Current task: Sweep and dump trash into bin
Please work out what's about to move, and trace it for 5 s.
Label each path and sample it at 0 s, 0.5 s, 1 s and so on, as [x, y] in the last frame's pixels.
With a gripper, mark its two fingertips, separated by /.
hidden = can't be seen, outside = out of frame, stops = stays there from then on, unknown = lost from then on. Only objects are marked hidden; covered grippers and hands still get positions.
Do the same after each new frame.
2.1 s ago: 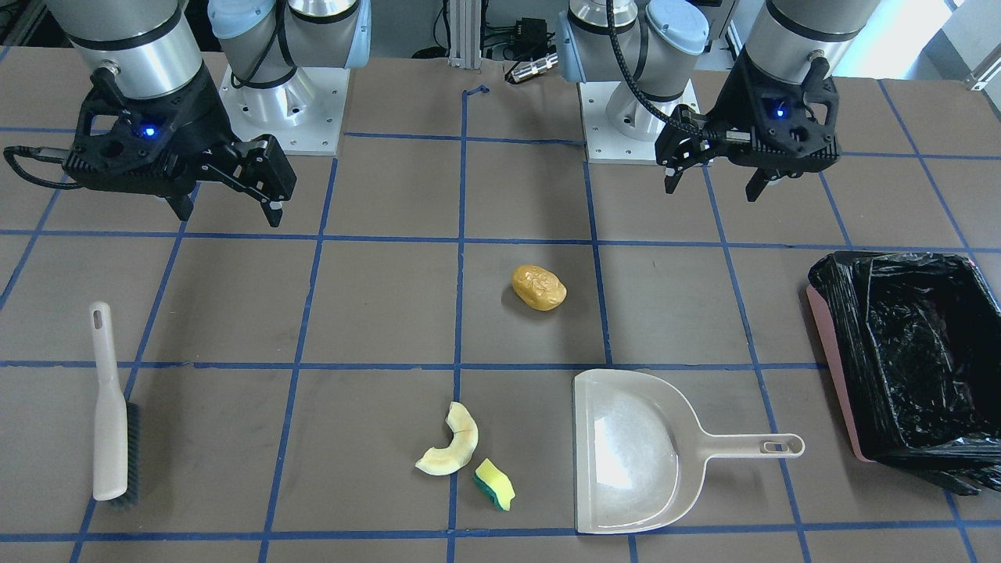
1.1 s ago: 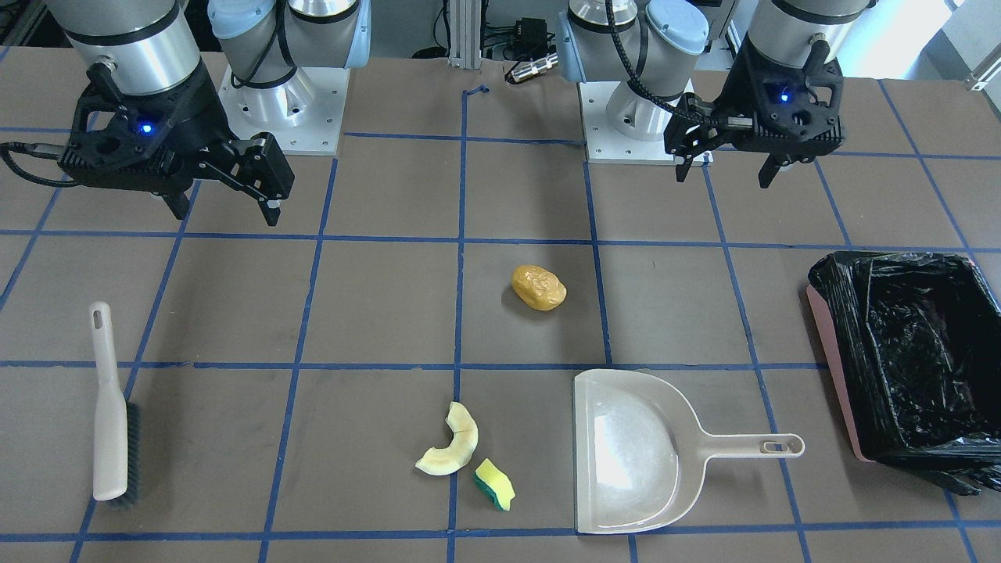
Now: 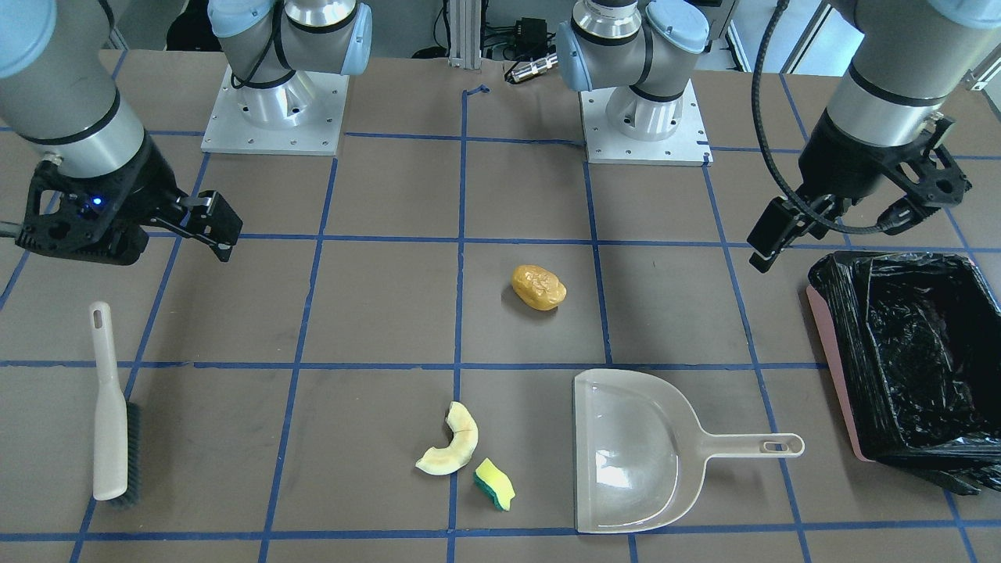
white hand brush: [113, 416] [113, 416] [113, 416] [113, 416] [113, 416] [114, 417] [117, 419] [187, 426] [262, 434] [338, 442] [415, 438]
beige dustpan: [651, 450] [651, 450] [651, 450] [651, 450] [651, 450] [651, 450] [651, 449] [640, 460] [628, 472] [616, 483] [611, 484]
pale curved melon slice: [452, 443] [452, 443] [452, 443] [452, 443] [452, 443] [452, 443] [452, 443] [452, 443] [452, 443] [452, 443] [484, 436]
yellow-green sponge: [494, 483] [494, 483] [494, 483] [494, 483] [494, 483] [494, 483] [494, 483] [494, 483] [494, 483] [494, 483] [523, 481]
robot's left gripper: [807, 247]/[765, 284] [771, 309]/[758, 362] [741, 370]/[741, 429] [752, 399]/[760, 460] [757, 419]/[767, 480] [755, 427]/[764, 487] [752, 448]/[755, 470] [744, 447]/[746, 469] [731, 454]/[733, 477] [718, 468]/[723, 492] [709, 469]/[715, 493]
robot's right gripper: [205, 262]/[128, 256] [125, 277]/[49, 288] [127, 301]/[60, 322] [134, 319]/[72, 340] [129, 331]/[80, 348] [120, 335]/[89, 346] [110, 337]/[91, 343] [141, 324]/[121, 326] [262, 338]/[244, 336] [381, 351]/[364, 349] [443, 355]/[427, 353]

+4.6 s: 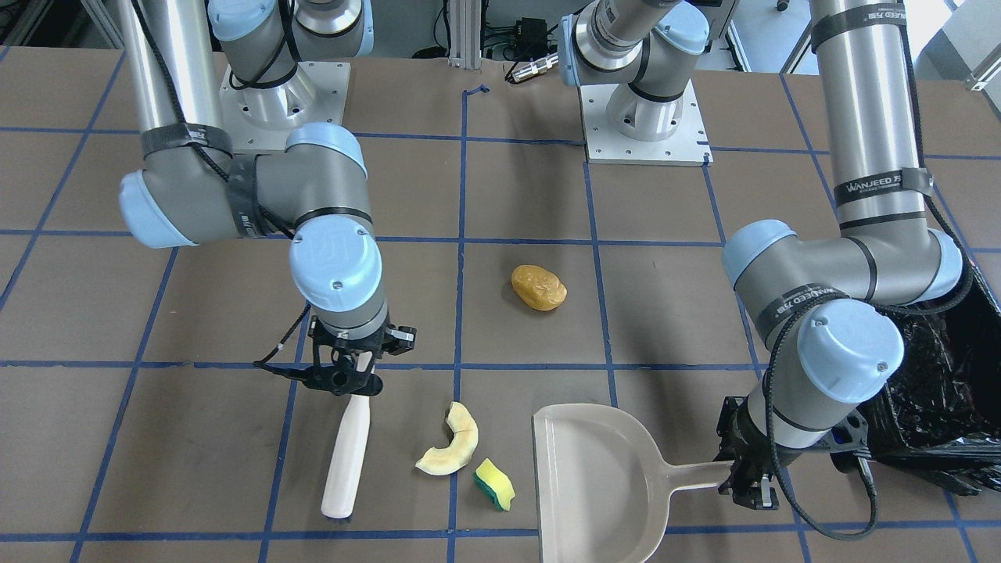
white hand brush: [347, 443] [424, 437] [501, 432] [565, 427] [588, 419] [544, 412] [490, 406] [470, 403] [511, 405] [516, 394] [487, 361]
beige dustpan: [615, 485] [610, 484] [606, 484] [602, 483] [602, 483] [601, 481] [600, 479] [599, 474] [598, 467] [603, 456] [614, 429]
pale curved melon slice: [452, 443] [488, 435] [524, 428] [551, 421] [545, 415] [540, 422] [535, 431] [540, 433] [563, 423] [579, 411] [589, 389]
yellow-green sponge: [494, 483] [527, 481] [560, 479] [585, 477] [585, 477] [582, 477] [578, 477] [576, 474] [576, 465] [581, 453] [594, 429]
robot's left gripper: [716, 469]/[722, 492] [709, 469]/[715, 493] [704, 468]/[709, 491] [702, 467]/[707, 491] [703, 467]/[707, 491] [703, 466]/[707, 490] [701, 465]/[705, 489] [700, 465]/[704, 488] [700, 464]/[703, 487] [710, 445]/[712, 468] [748, 396]/[747, 417]
robot's right gripper: [389, 351]/[372, 349] [451, 355]/[435, 353] [509, 348]/[493, 348] [565, 337]/[549, 338] [586, 322]/[569, 324] [546, 297]/[528, 298] [470, 298]/[453, 295] [515, 319]/[499, 314] [561, 314]/[544, 314] [511, 288]/[494, 287] [455, 209]/[438, 205]

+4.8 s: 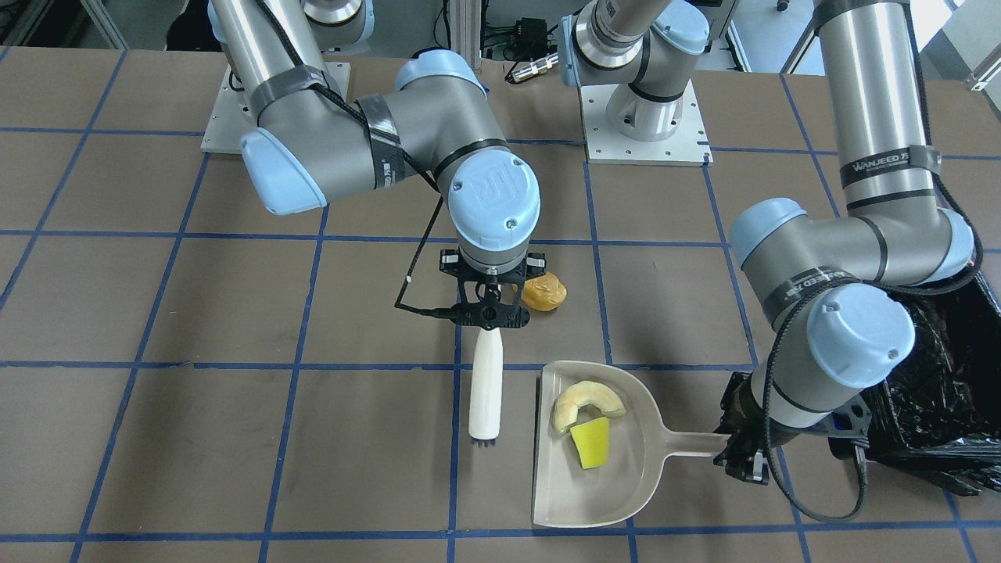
white hand brush: [486, 375] [488, 331] [490, 286] [494, 253] [505, 262] [488, 283] [471, 305] [440, 328] [269, 381] [135, 415] [112, 428]
beige dustpan: [612, 444] [621, 399] [630, 354] [636, 319] [633, 320] [629, 317] [625, 314] [624, 310] [659, 294] [762, 297] [865, 295]
orange-brown potato: [538, 288] [538, 288] [538, 288] [538, 288] [542, 290] [563, 308] [585, 325] [607, 340] [638, 327] [738, 328] [844, 323]
pale curved melon slice: [585, 402] [599, 361] [612, 320] [621, 290] [616, 291] [616, 291] [616, 291] [620, 289] [656, 269] [750, 272] [854, 270]
yellow-green sponge: [590, 443] [602, 400] [613, 357] [622, 324] [619, 326] [624, 330] [630, 334] [638, 337] [675, 327] [779, 331] [888, 329]
robot's left gripper: [743, 416]/[744, 438] [745, 351]/[742, 370] [742, 319]/[739, 336] [731, 332]/[730, 348] [727, 331]/[726, 347] [725, 331]/[724, 348] [723, 330]/[722, 346] [718, 326]/[716, 343] [770, 324]/[767, 343] [876, 329]/[876, 349] outside
robot's right gripper: [469, 234]/[452, 231] [447, 175]/[432, 168] [501, 164]/[488, 158] [527, 188]/[514, 183] [547, 204]/[533, 200] [601, 231]/[586, 229] [592, 243]/[577, 240] [484, 251]/[469, 245] [321, 301]/[303, 297] [172, 334]/[153, 332] [139, 350]/[120, 350]

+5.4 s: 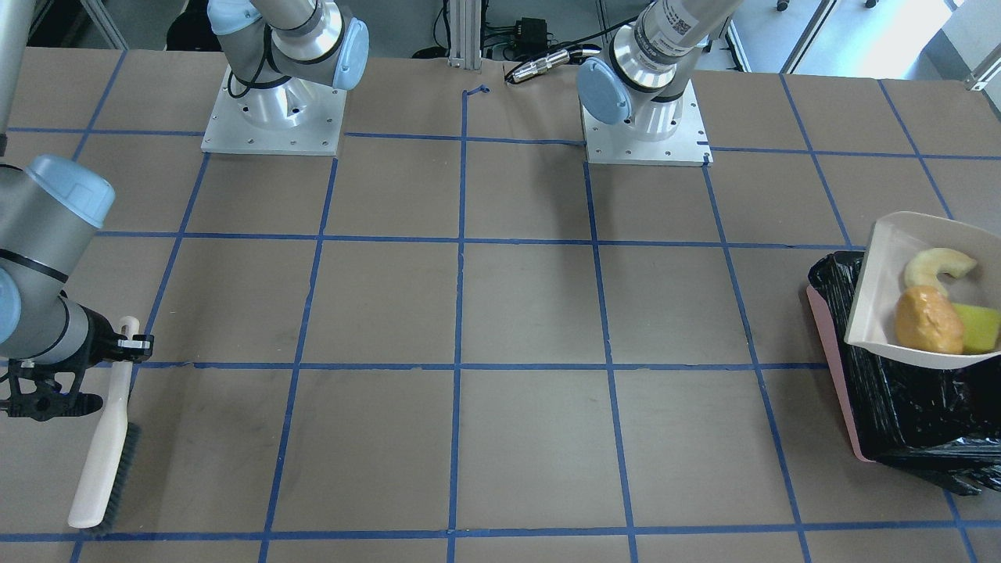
beige dustpan: [946, 294] [959, 324] [973, 354] [979, 372] [978, 379] [977, 384] [971, 368] [967, 354] [968, 343] [966, 336] [963, 331]
orange-brown potato: [928, 319] [945, 336] [963, 353] [953, 348] [917, 321] [882, 296] stops
pale curved melon slice: [935, 267] hidden hidden hidden hidden [904, 330] stops
robot's right gripper: [136, 356]/[117, 355] [138, 361]/[92, 359] [119, 355]/[42, 353] [78, 260]/outside [223, 222]/[135, 207] [255, 223]/[167, 211] [272, 242]/[185, 236] [241, 221]/[150, 209] [241, 207]/[149, 195] [241, 204]/[149, 192] [250, 201]/[159, 192]

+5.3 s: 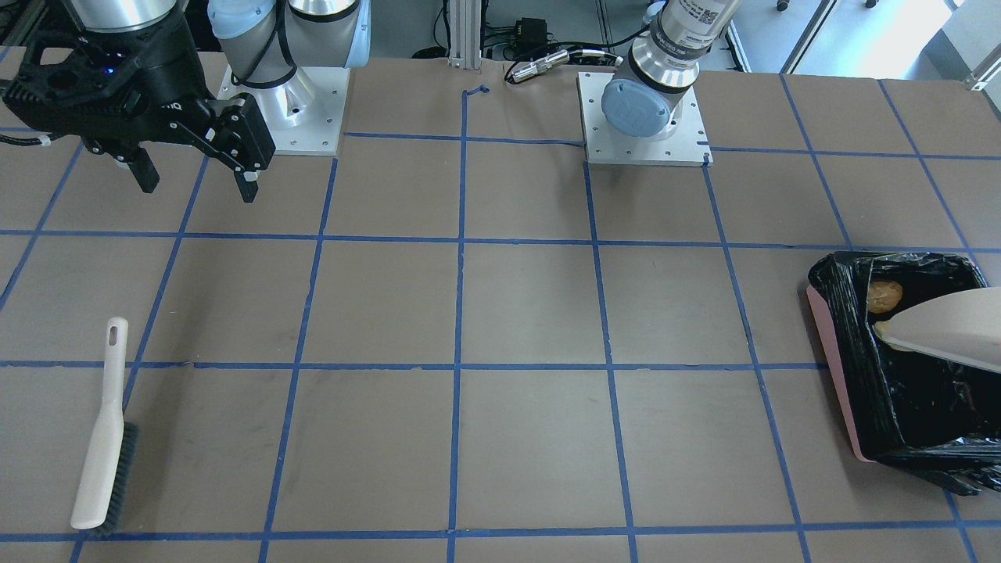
beige dustpan: [962, 328] [958, 317] [955, 305] [933, 300] [851, 320] [768, 339] [722, 379] [687, 425] [660, 463] [653, 472] [647, 466]
robot's left gripper: outside outside outside outside outside [911, 360]/[911, 378] [829, 390]/[832, 412] [789, 425]/[795, 447] [767, 438]/[775, 461] [757, 444]/[767, 467] [745, 445]/[754, 468]

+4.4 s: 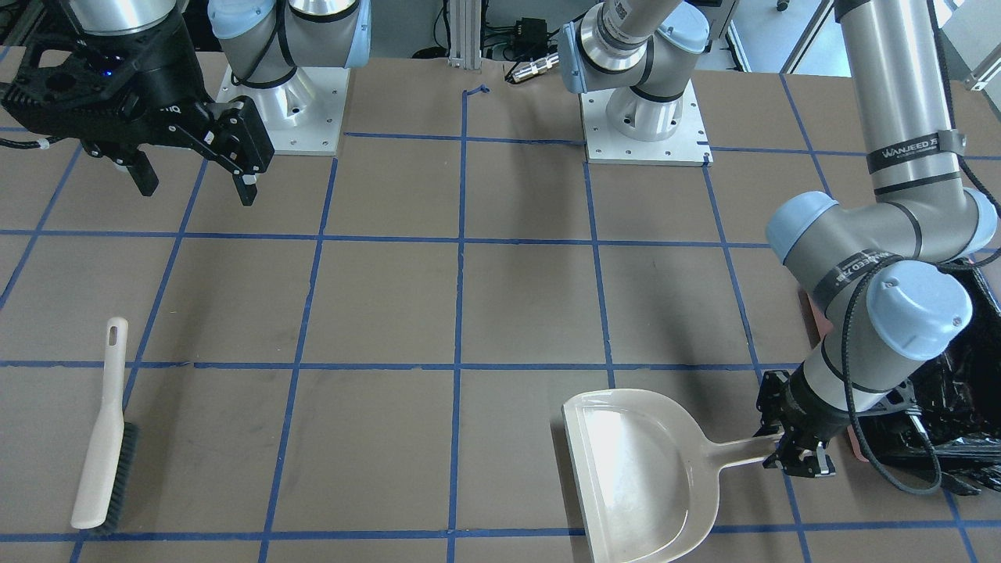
beige dustpan: [654, 472] [648, 467] [642, 462] [638, 458] [640, 458] [644, 459] stops
robot's left gripper: [758, 443]/[768, 465] [746, 446]/[756, 468] [742, 443]/[748, 465] [741, 443]/[746, 466] [743, 446]/[748, 469] [745, 447]/[750, 469] [750, 447]/[755, 469] [750, 444]/[755, 466] [752, 439]/[758, 461] [749, 433]/[756, 458] [756, 427]/[764, 463]
robot's right gripper: [247, 200]/[156, 190] [247, 210]/[159, 200] [251, 224]/[165, 214] [251, 234]/[165, 223] [251, 224]/[166, 214] [250, 223]/[163, 213] [247, 219]/[160, 209] [245, 214]/[157, 204] stops

